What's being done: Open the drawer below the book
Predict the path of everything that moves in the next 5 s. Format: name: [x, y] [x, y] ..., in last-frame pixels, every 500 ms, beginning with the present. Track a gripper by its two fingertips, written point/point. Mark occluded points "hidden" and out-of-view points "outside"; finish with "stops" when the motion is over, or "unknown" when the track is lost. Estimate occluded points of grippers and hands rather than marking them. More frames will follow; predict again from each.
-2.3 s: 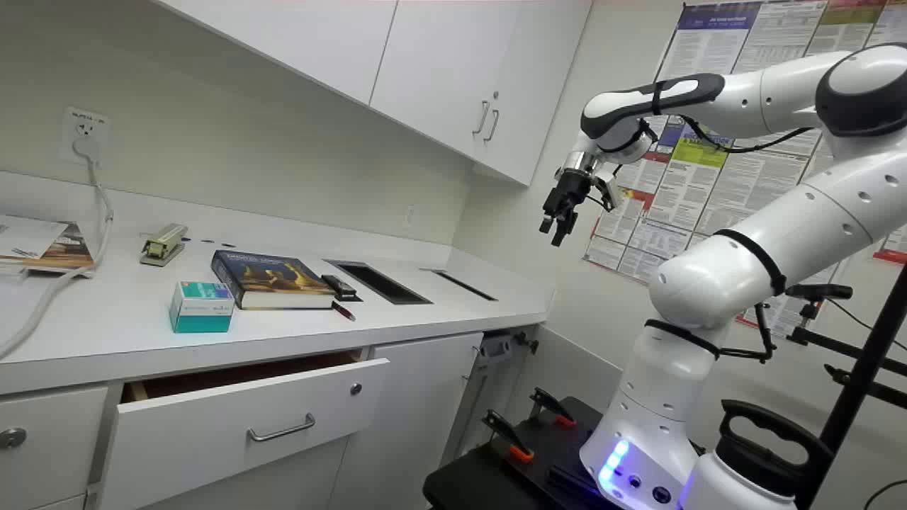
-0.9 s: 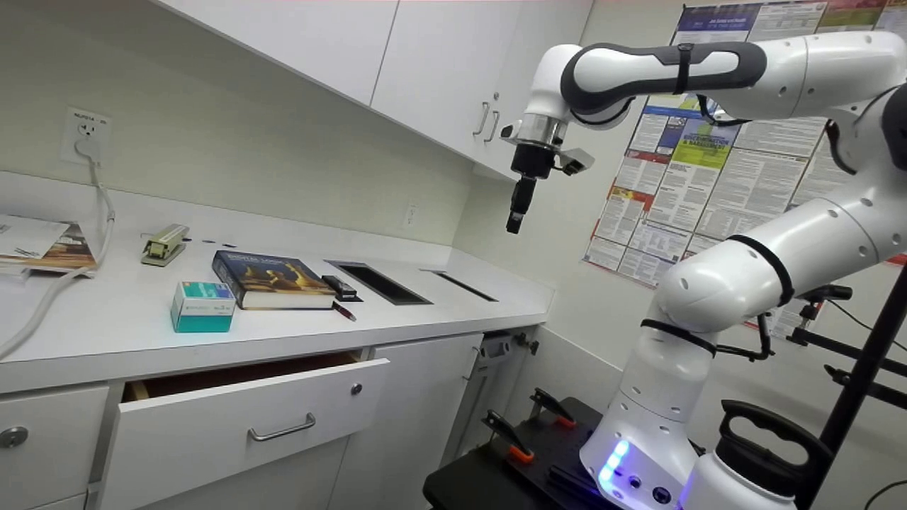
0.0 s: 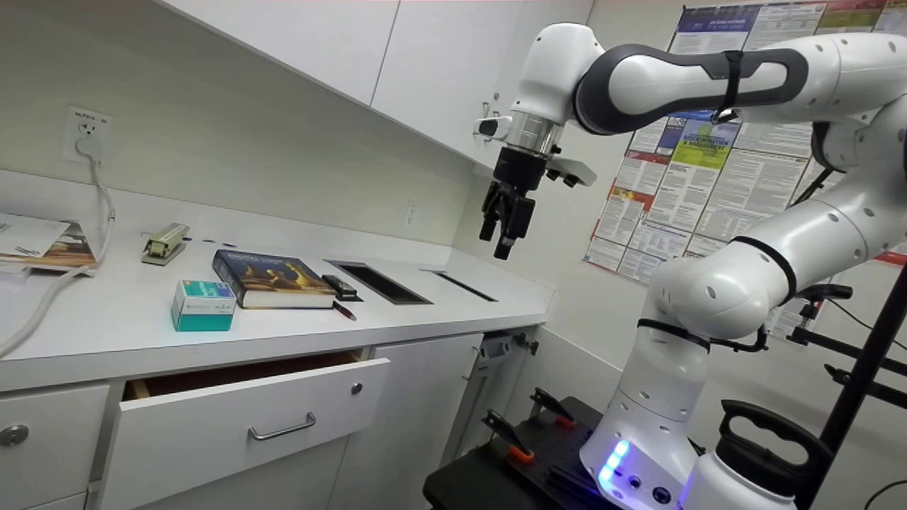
gripper: [483, 240]/[498, 257] [443, 250]/[457, 287] [389, 273]/[393, 325] [356, 304]/[360, 359] [356, 303]/[361, 360] [338, 350]/[336, 415] [307, 391]/[297, 456] [298, 404]/[287, 471] [292, 408]/[280, 473] [289, 410]/[276, 471] [281, 409]/[268, 466]

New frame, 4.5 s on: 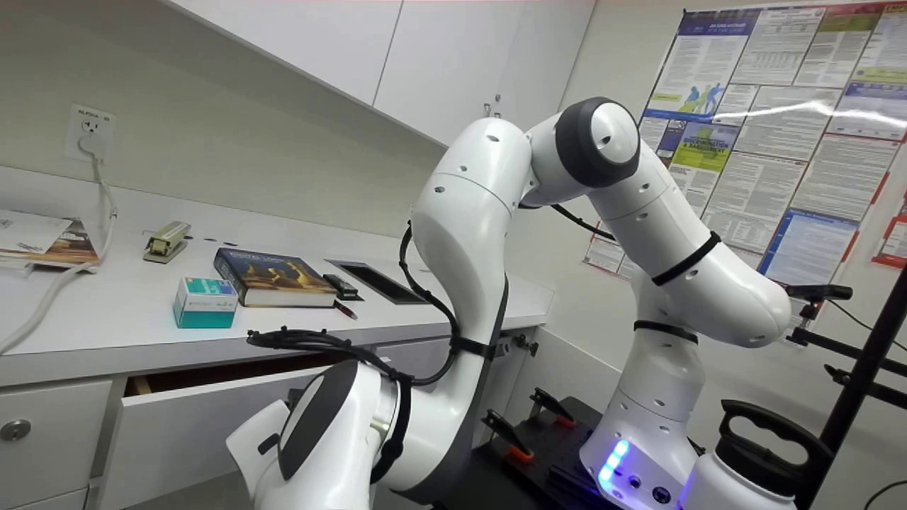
white wooden drawer with metal handle: [244, 419] [244, 419] [244, 419] [244, 420] [246, 422] [248, 424] [258, 430] [276, 441] [284, 448] stops
gripper: [289, 410]/[276, 470] [280, 409]/[267, 466] [275, 413]/[262, 470] [274, 407]/[260, 462] [274, 411]/[268, 436] [274, 428]/[272, 435] [290, 450]/[288, 457] [330, 502]/[327, 509] outside [350, 500]/outside [353, 448]/outside

